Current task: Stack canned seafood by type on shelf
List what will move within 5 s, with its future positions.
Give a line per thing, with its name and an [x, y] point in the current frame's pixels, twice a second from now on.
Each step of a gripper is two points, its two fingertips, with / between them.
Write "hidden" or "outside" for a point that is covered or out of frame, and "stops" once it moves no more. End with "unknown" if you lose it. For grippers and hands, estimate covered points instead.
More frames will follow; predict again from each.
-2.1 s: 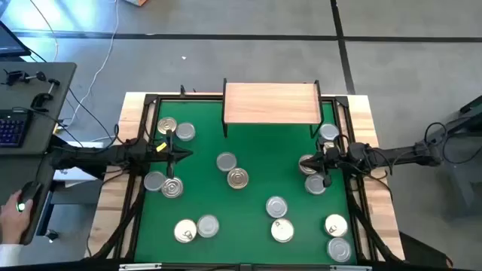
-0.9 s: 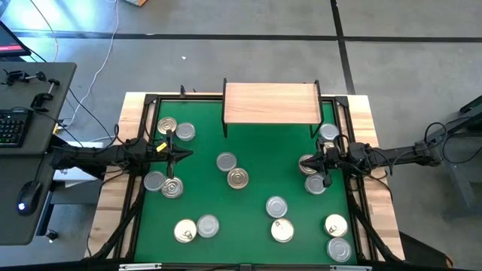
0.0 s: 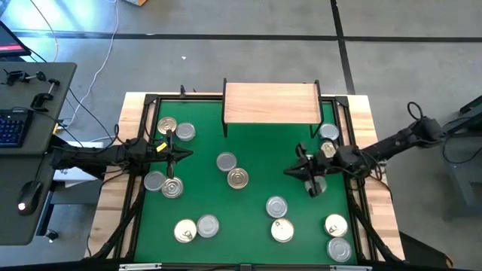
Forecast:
gold-lidded can: [238, 178] [238, 178] [238, 178] [238, 178] [238, 178] [238, 178] [242, 180] [248, 181] [250, 179] stops
robot's left gripper: [194, 152]/[194, 152] [193, 152]/[193, 152] [193, 149]/[193, 149] [191, 145]/[191, 145] [200, 156]/[200, 156] [222, 165]/[222, 165] [231, 171]/[231, 171] [231, 171]/[231, 171] [231, 175]/[231, 175] [240, 177]/[240, 177] [250, 182]/[250, 182]
robot's right gripper: [283, 171]/[283, 170] [264, 176]/[264, 175] [265, 183]/[265, 180] [258, 183]/[257, 171] [249, 190]/[248, 183] [243, 182]/[243, 182] [249, 185]/[249, 185] [254, 188]/[254, 188] [260, 183]/[260, 177] [250, 167]/[252, 159] [262, 166]/[264, 158]

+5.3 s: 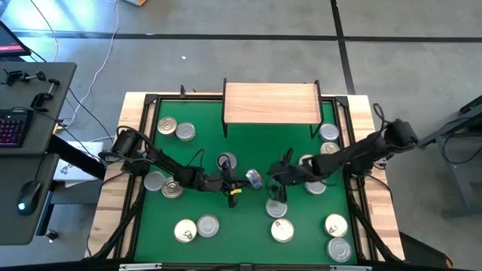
gold-lidded can: [255, 178] [255, 177] [253, 175] [254, 170] [255, 132] [253, 106] [251, 105] [250, 106] [247, 105] [244, 102] [242, 100]
robot's left gripper: [249, 183]/[249, 183] [249, 183]/[249, 183] [249, 182]/[249, 182] [236, 182]/[236, 182] [231, 173]/[231, 173] stops
robot's right gripper: [264, 188]/[266, 175] [255, 191]/[259, 178] [254, 184]/[258, 174] [256, 182]/[259, 174] [264, 132]/[267, 124] [258, 112]/[259, 104] [255, 119]/[256, 106] [250, 122]/[250, 112] [248, 107]/[248, 106] [239, 96]/[239, 96] [252, 98]/[252, 98]

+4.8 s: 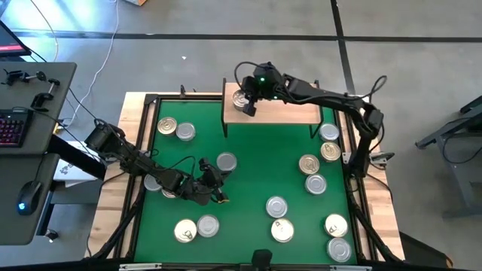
silver can: [276, 207] [276, 207] [276, 207] [276, 207] [276, 207] [274, 205] [267, 199] [261, 193] [251, 183] [248, 185] [247, 186]
robot's left gripper: [232, 172]/[232, 172] [232, 171]/[232, 171] [232, 171]/[232, 171] [232, 171]/[232, 171] [232, 173]/[232, 173] [234, 171]/[234, 171] [242, 180]/[242, 180] [243, 181]/[243, 181] [245, 187]/[245, 187] [244, 177]/[244, 177] [236, 183]/[236, 183]
robot's right gripper: [240, 92]/[240, 92] [257, 108]/[257, 108] [248, 104]/[248, 104] [245, 99]/[245, 99] [253, 118]/[253, 118] [278, 184]/[278, 184] [280, 202]/[280, 199] [257, 181]/[257, 178] [262, 176]/[263, 173] [265, 197]/[265, 194] [263, 194]/[263, 190]

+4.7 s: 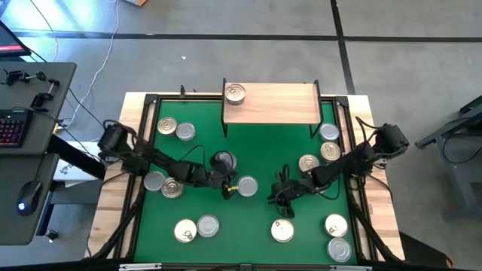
silver can: [247, 186] [247, 186] [251, 182] [249, 182] [249, 182] [249, 183] [248, 184] [241, 185] stops
robot's left gripper: [238, 173]/[238, 173] [236, 192]/[236, 192] [244, 186]/[244, 186] [235, 179]/[235, 179] [242, 176]/[242, 176] [241, 179]/[241, 179] [239, 186]/[239, 186] [233, 194]/[233, 194] [230, 183]/[230, 183] [236, 175]/[236, 175] [227, 183]/[227, 183]
robot's right gripper: [267, 202]/[267, 199] [262, 194]/[263, 185] [256, 194]/[257, 180] [260, 203]/[260, 187] [261, 202]/[261, 187] [262, 204]/[261, 189] [258, 205]/[255, 189] [257, 203]/[255, 187] [249, 202]/[247, 186] [254, 204]/[251, 188] [246, 192]/[240, 176]

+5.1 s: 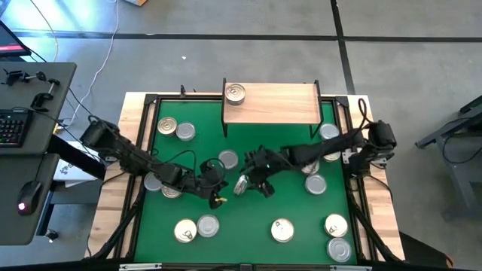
silver can: [241, 185] [245, 182] [258, 172] [278, 143] [292, 112] [296, 106] [299, 101] [300, 98] [302, 96] [305, 93] [305, 93]
robot's right gripper: [247, 190]/[240, 175] [246, 192]/[238, 179] [250, 185]/[247, 179] [280, 140]/[280, 134] [290, 111]/[291, 105] [287, 119]/[290, 106] [300, 108]/[305, 97] [296, 106]/[299, 101] [298, 94]/[298, 94] [304, 90]/[304, 90] [295, 91]/[295, 91]

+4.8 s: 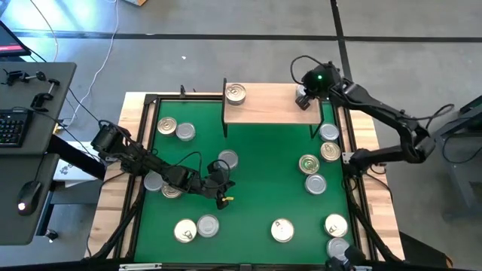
gold-lidded can: [282, 230] [282, 230] [282, 230] [282, 230] [268, 208] [255, 188] [254, 182] [254, 183] [253, 189] [251, 197] [246, 196]
robot's left gripper: [235, 184]/[235, 184] [235, 184]/[235, 184] [225, 171]/[225, 171] [233, 170]/[233, 170] [238, 179]/[238, 179] [240, 179]/[240, 179] [248, 175]/[248, 175] [250, 175]/[250, 175] [246, 185]/[246, 185] [242, 193]/[242, 193] [237, 192]/[237, 192]
robot's right gripper: [303, 86]/[303, 86] [273, 127]/[273, 126] [273, 177]/[273, 177] [285, 217]/[284, 214] [281, 230]/[281, 230] [262, 200]/[262, 200] [270, 195]/[270, 195] [270, 196]/[270, 192] [266, 211]/[265, 207] stops

